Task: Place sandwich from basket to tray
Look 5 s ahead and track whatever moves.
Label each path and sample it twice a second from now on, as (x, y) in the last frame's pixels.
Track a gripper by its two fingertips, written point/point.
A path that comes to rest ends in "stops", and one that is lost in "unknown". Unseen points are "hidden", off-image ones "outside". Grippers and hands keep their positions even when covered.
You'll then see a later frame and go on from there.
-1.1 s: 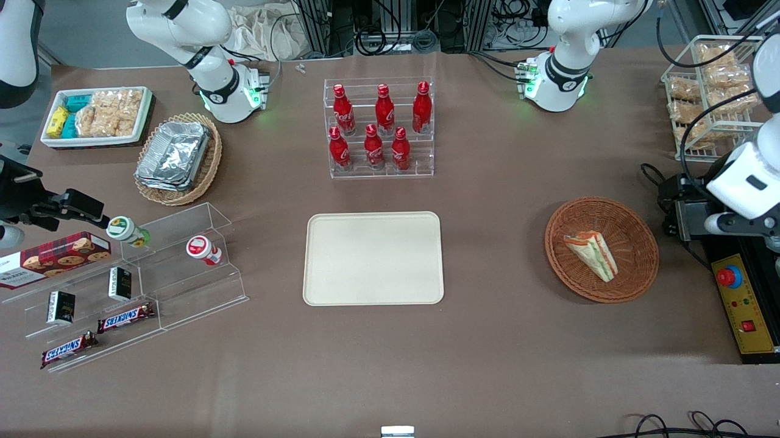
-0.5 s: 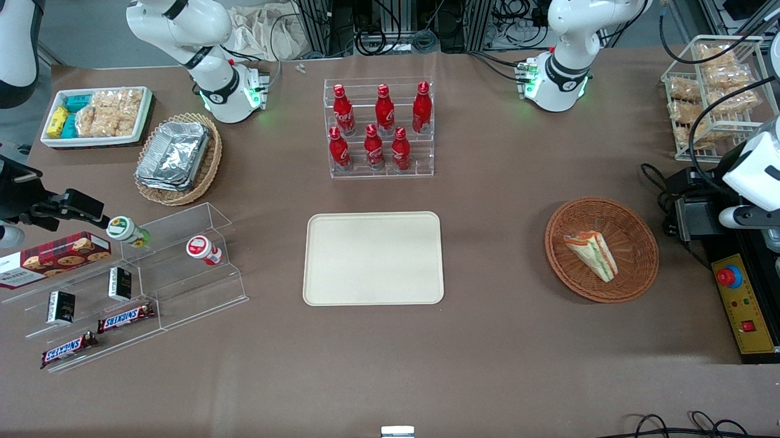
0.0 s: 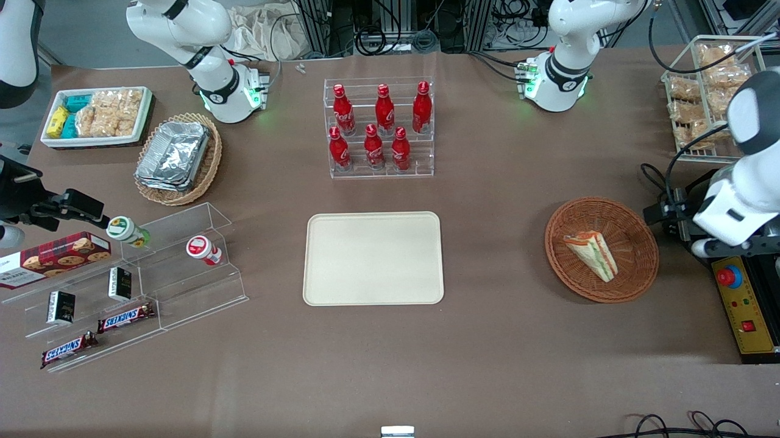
triangular wrapped sandwich: (592, 254) (592, 254) (592, 254) (592, 254) (595, 252) (608, 241) (603, 228) (547, 223) (471, 234) (438, 242) (419, 248)
gripper: (648, 221)/(693, 218) (612, 249)/(644, 234) (589, 261)/(615, 244) (580, 260)/(604, 244) (587, 259)/(598, 251) (603, 241)/(610, 237) (624, 227)/(632, 223) (553, 216)/(560, 214) (462, 216)/(469, 217) (425, 238)/(430, 239) (414, 242)/(426, 244)

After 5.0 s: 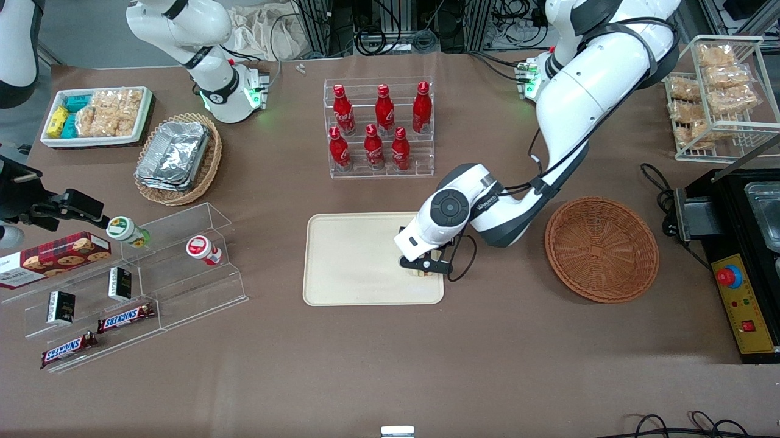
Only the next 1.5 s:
gripper: (413, 242)/(426, 244) (430, 240)/(465, 242) (511, 219)/(555, 219) (572, 198)/(622, 193)

